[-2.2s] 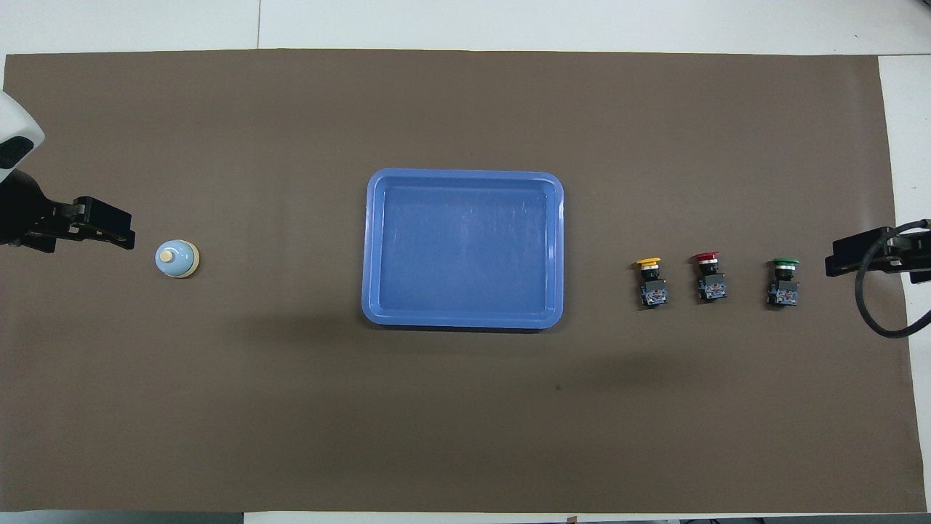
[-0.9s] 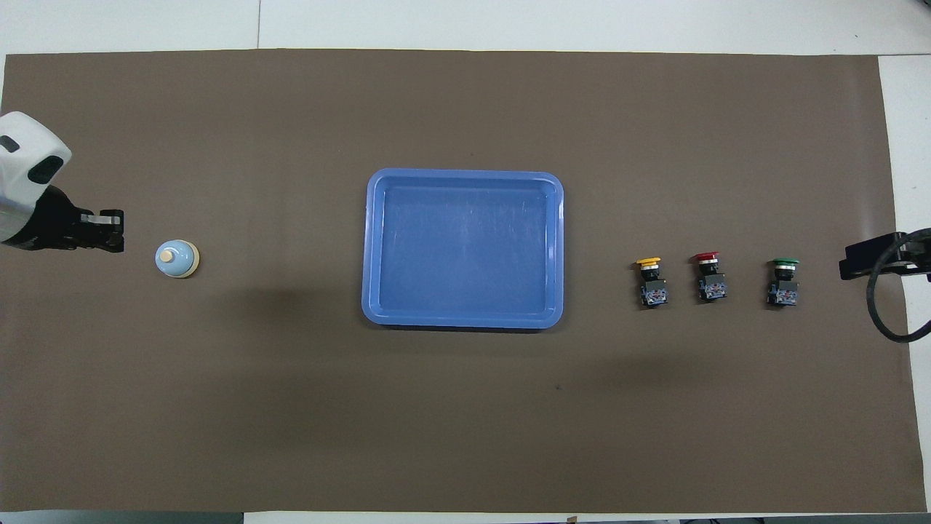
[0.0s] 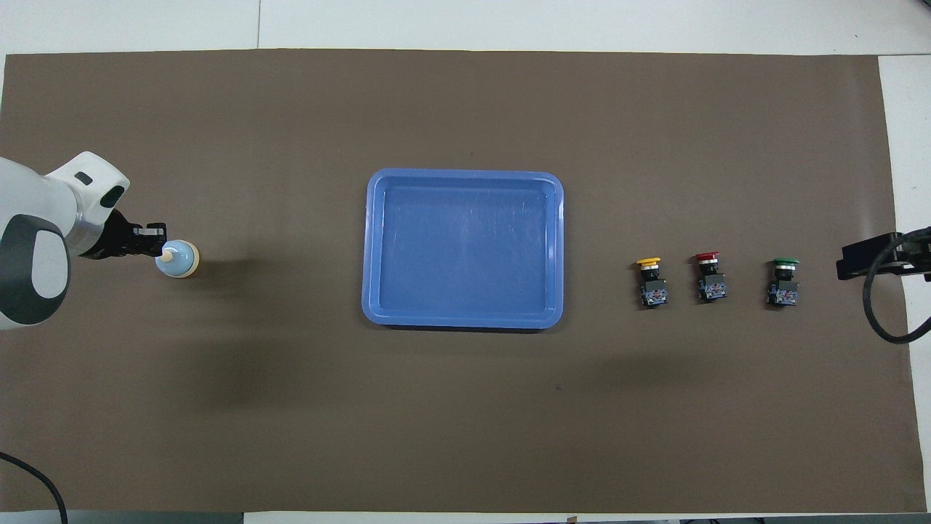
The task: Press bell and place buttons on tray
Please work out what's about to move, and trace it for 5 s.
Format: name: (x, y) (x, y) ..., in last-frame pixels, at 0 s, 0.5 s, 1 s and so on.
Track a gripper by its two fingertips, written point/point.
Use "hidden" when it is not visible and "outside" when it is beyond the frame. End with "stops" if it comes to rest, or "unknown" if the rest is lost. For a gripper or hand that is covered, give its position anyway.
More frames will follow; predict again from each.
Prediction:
robot's left gripper: (148, 248)/(147, 248) (155, 250)/(155, 250) (146, 250)/(143, 250) (137, 234)/(80, 242) (110, 263)/(37, 273) (111, 262)/(37, 270) (114, 253)/(41, 262) (90, 250)/(10, 259) (105, 239)/(26, 245) stops
robot's right gripper: (929, 270)/(846, 269) (929, 270)/(846, 269) (929, 270)/(846, 269) (928, 272)/(845, 271) outside/(900, 267) (890, 277)/(830, 271) (825, 302)/(772, 296) (808, 311)/(777, 306) (791, 277)/(790, 277) (809, 260)/(787, 262) (834, 278)/(781, 282)

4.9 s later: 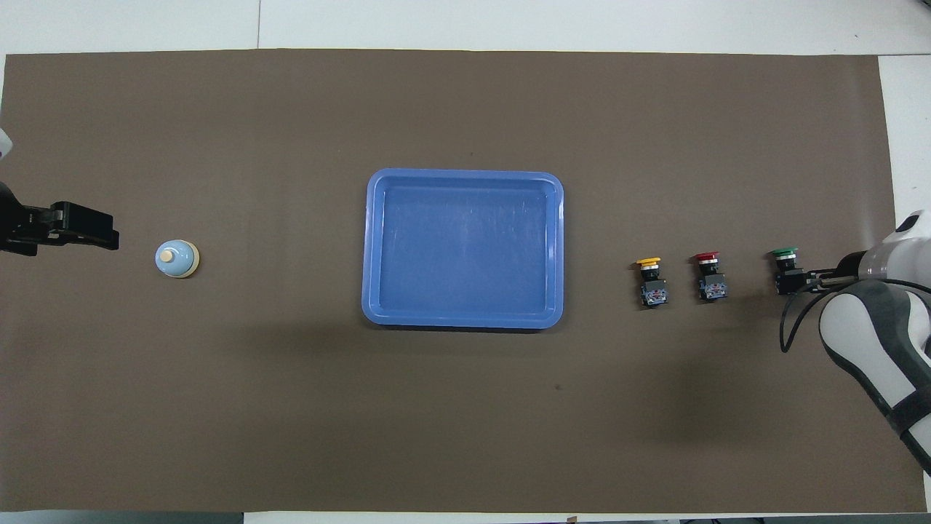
green push button: (788, 271) (783, 270) (717, 259) (651, 247) (570, 257) (532, 263) stops
robot's right gripper: (836, 279)/(784, 283) (817, 278)/(776, 281) (815, 269)/(792, 271) (699, 241)/(675, 242) (557, 276)/(533, 277) (546, 271)/(520, 271) (656, 225)/(600, 230) (746, 254)/(694, 262) (747, 268)/(696, 276) (737, 282)/(696, 288) (724, 274)/(703, 276)

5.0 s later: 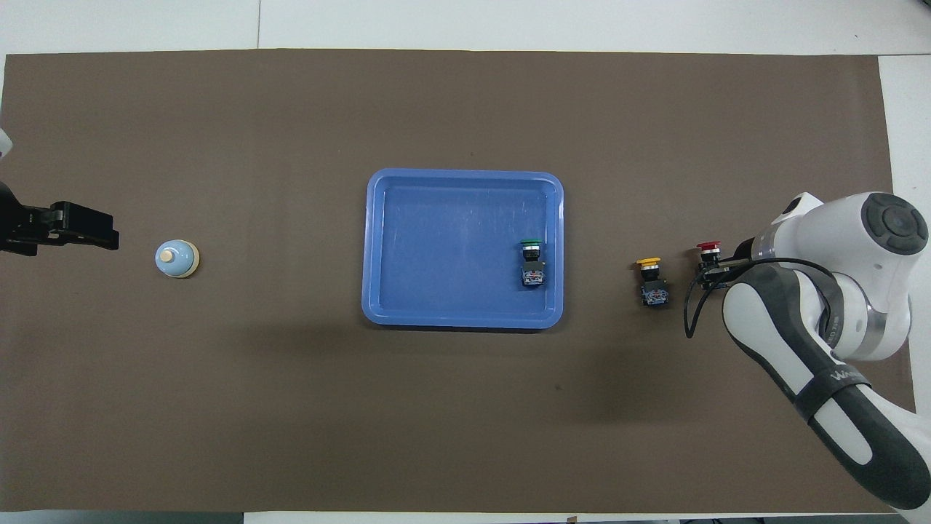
red push button: (711, 266) (619, 236) (547, 243) hidden hidden (464, 261) stops
yellow push button: (652, 282) (652, 282) hidden (652, 282) (652, 282) hidden (652, 282) (652, 282) (653, 280) (644, 272) (537, 240)
robot's right gripper: (724, 275)/(703, 277) (613, 242)/(588, 243) (493, 268)/(470, 268) (479, 268)/(457, 268) (485, 269)/(452, 269) (559, 234)/(504, 234) (681, 244)/(630, 249) (690, 271)/(640, 274) (676, 281)/(641, 283) (663, 273)/(641, 274) (546, 245)/(522, 247)

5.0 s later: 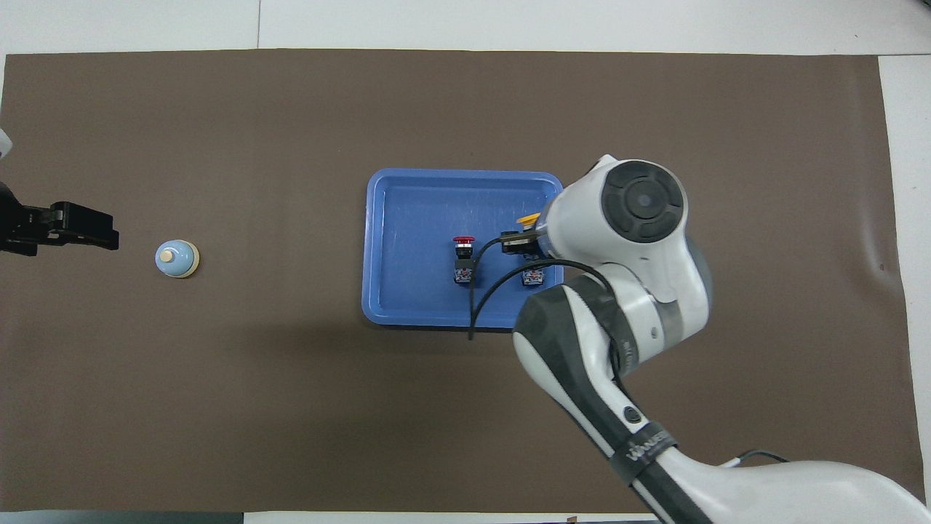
yellow push button: (537, 240) hidden hidden hidden (404, 255) stops
robot's left gripper: (101, 239)/(22, 246) (101, 239)/(22, 246) (101, 239)/(22, 246) (101, 239)/(22, 246) (101, 239)/(22, 246) (101, 239)/(22, 246) (101, 239)/(22, 246) (103, 238)/(32, 244) (96, 253)/(94, 253) (144, 247)/(143, 247) (150, 245)/(150, 245)
robot's right gripper: (549, 245)/(525, 247) (435, 254)/(412, 253) (418, 258)/(396, 256) (426, 258)/(393, 255) (468, 230)/(409, 224) (618, 218)/(550, 221) (793, 237)/(715, 245) (927, 228)/(844, 242) outside/(849, 245) (922, 238)/(841, 243) (923, 239)/(842, 244)

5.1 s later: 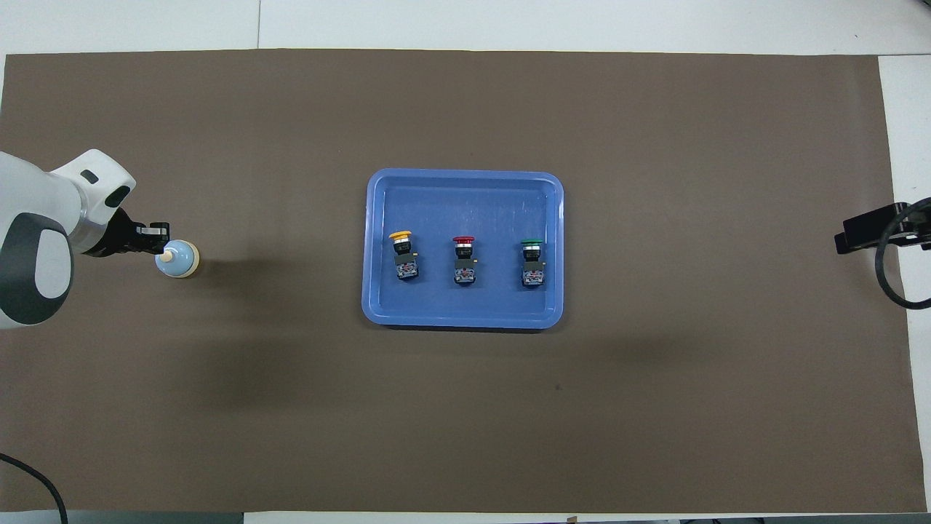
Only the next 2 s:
robot's left gripper: (150, 245)/(149, 245) (156, 252)/(156, 252) (153, 249)/(153, 249) (125, 232)/(103, 234) (112, 244)/(38, 249)

